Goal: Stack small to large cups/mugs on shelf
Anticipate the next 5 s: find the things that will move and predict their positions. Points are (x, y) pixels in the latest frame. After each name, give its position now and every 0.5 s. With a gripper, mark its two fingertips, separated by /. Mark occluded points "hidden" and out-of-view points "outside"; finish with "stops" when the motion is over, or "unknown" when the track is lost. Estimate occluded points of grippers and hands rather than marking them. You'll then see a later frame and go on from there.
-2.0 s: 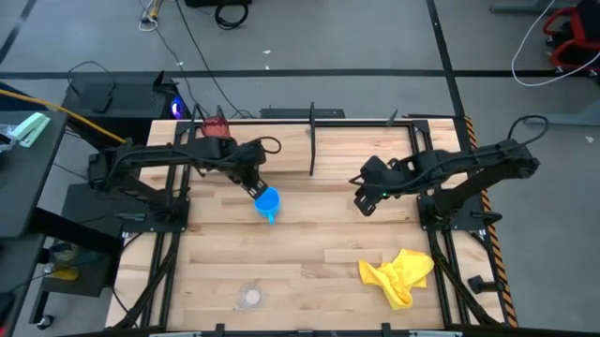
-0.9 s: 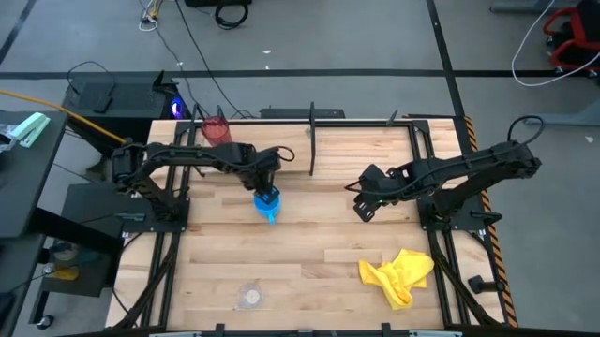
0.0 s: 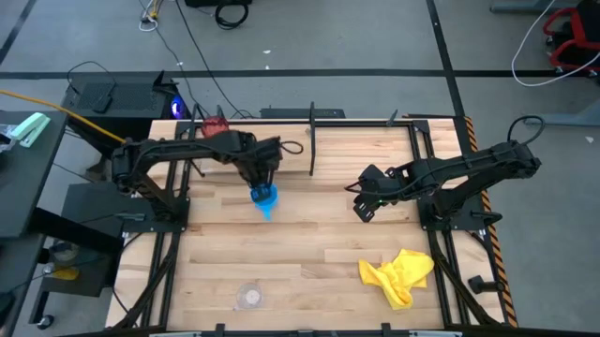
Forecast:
blue mug: (265, 199) (255, 152) (261, 148) stops
robot's left gripper: (261, 182)/(261, 183) (252, 136)/(252, 136) (261, 133)/(261, 134) (261, 131)/(261, 131) (260, 132)/(260, 133) (256, 127)/(256, 127) (258, 125)/(258, 126) (258, 126)/(258, 127) (259, 127)/(260, 127) (259, 129)/(259, 129) (256, 130)/(257, 133)
robot's right gripper: (360, 200)/(365, 196) (358, 200)/(362, 196) (354, 195)/(358, 191) (354, 195)/(358, 191) (354, 193)/(358, 189) stops

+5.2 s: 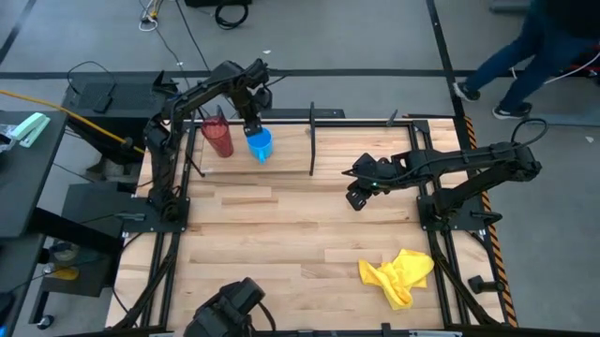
robot's left gripper: (255, 127)/(256, 131) (244, 118)/(247, 123) (234, 131)/(236, 135) (224, 145)/(226, 148) (223, 144)/(225, 146) (224, 143)/(226, 146) (226, 142)/(228, 144) (227, 142)/(228, 144) (227, 143)/(228, 145) (253, 172)/(253, 173) (227, 239)/(228, 240)
robot's right gripper: (350, 189)/(355, 185) (327, 175)/(331, 170) (288, 164)/(288, 163) (272, 155)/(272, 155) (269, 161)/(269, 161) (269, 156)/(269, 156) (267, 156)/(267, 156) (265, 157)/(265, 157) (268, 160)/(268, 160) (299, 168)/(299, 168) (346, 197)/(346, 197)

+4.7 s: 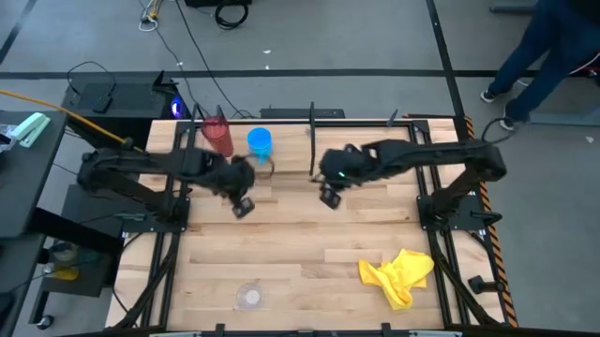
clear plastic cup: (249, 297) (249, 297) (249, 297) (249, 297) hidden hidden hidden hidden (259, 271) (258, 272) (263, 268)
robot's left gripper: (245, 193)/(245, 194) (223, 261)/(223, 262) (232, 283)/(233, 284) (238, 288)/(238, 290) (243, 285)/(245, 290) (250, 280)/(252, 285) (260, 270)/(262, 274) (269, 256)/(271, 260) (250, 249)/(252, 252) (251, 258)/(254, 263) (259, 256)/(261, 261)
robot's right gripper: (324, 181)/(324, 180) (353, 208)/(354, 207) (364, 236)/(367, 233) (361, 244)/(365, 240) (359, 245)/(363, 240) (357, 245)/(361, 240) (356, 245)/(360, 240) (355, 242)/(359, 237) stops

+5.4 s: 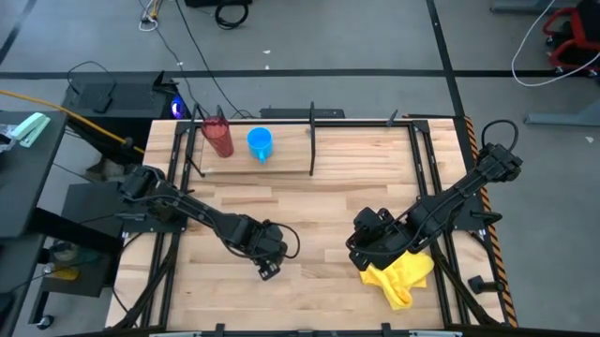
clear plastic cup: (267, 266) (278, 246) (285, 229) (290, 227) (294, 224) stops
robot's left gripper: (264, 255)/(264, 255) (271, 233)/(271, 233) (278, 219)/(278, 219) (283, 217)/(284, 218) (286, 215)/(288, 216) (285, 209)/(290, 211) (274, 209)/(278, 211) (248, 218)/(252, 221) (269, 232)/(272, 234) (287, 216)/(290, 218) (282, 206)/(285, 208)
robot's right gripper: (351, 243)/(354, 238) (349, 239)/(352, 234) (325, 218)/(328, 215) (324, 215)/(327, 212) (325, 216)/(329, 212) (326, 217)/(331, 213) (325, 220)/(330, 217) (330, 225)/(336, 221) (336, 230)/(341, 226) (331, 227)/(336, 225) (332, 226)/(337, 224)

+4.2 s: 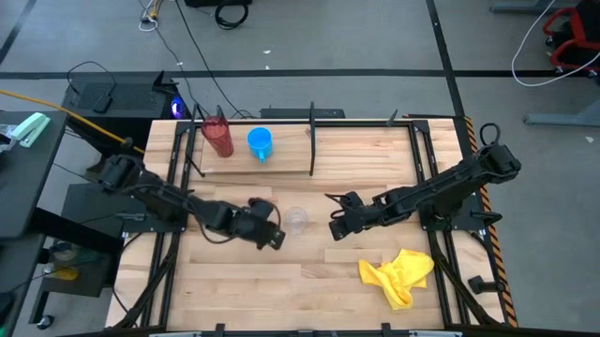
blue mug: (260, 144) (260, 144) (260, 144) (260, 144) (260, 144) (260, 144) (260, 144) (261, 144) (266, 143) (276, 143) (278, 143)
tall red tumbler: (217, 137) (217, 137) (217, 137) (217, 137) (217, 137) (217, 137) (217, 137) (218, 137) (223, 137) (233, 136) (235, 136)
wooden shelf with black metal frame: (255, 147) (255, 147) (255, 147) (255, 147) (255, 147) (255, 147) (255, 147) (256, 147) (261, 146) (269, 146) (272, 147)
robot's left gripper: (277, 226)/(280, 228) (281, 205)/(283, 206) (283, 210)/(285, 212) (289, 209)/(291, 211) (279, 198)/(281, 199) (276, 196)/(278, 197) stops
robot's right gripper: (331, 228)/(336, 226) (332, 227)/(337, 225) (332, 226)/(337, 223) (329, 217)/(334, 214) (330, 154)/(335, 154) (318, 144)/(321, 145) (311, 140)/(313, 142) (306, 137)/(308, 138) (309, 136)/(309, 136) (321, 137)/(321, 137) (323, 140)/(324, 140)

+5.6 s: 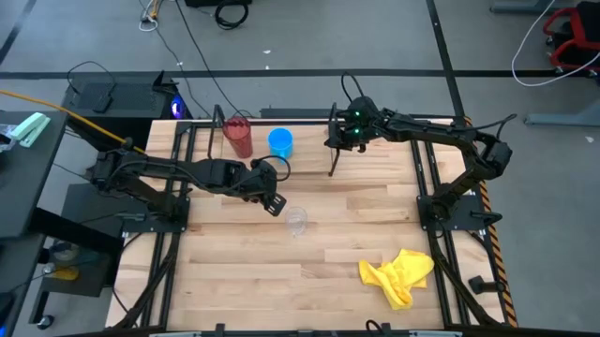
blue mug: (280, 144) (280, 144) (281, 144) (293, 147) (301, 148) stops
tall red tumbler: (238, 137) (238, 137) (239, 137) (251, 139) (259, 140) stops
wooden shelf with black metal frame: (275, 148) (275, 148) (276, 148) (287, 149) (294, 150) stops
robot's left gripper: (275, 193)/(276, 194) (275, 193)/(276, 194) (275, 192)/(276, 193) (275, 194)/(276, 194) (275, 193)/(276, 195) (275, 193)/(276, 195) (275, 193)/(276, 195) (264, 195)/(265, 196) (248, 219)/(249, 221) (260, 233)/(261, 234) (255, 239)/(257, 240)
robot's right gripper: (324, 144)/(328, 146) (327, 138)/(331, 139) (335, 136)/(338, 137) (341, 136)/(342, 136) (351, 140)/(353, 140) (352, 143)/(355, 143) (353, 140)/(360, 142) (365, 159)/(371, 160) (336, 201)/(342, 198) (312, 202)/(319, 196) (306, 215)/(311, 209)

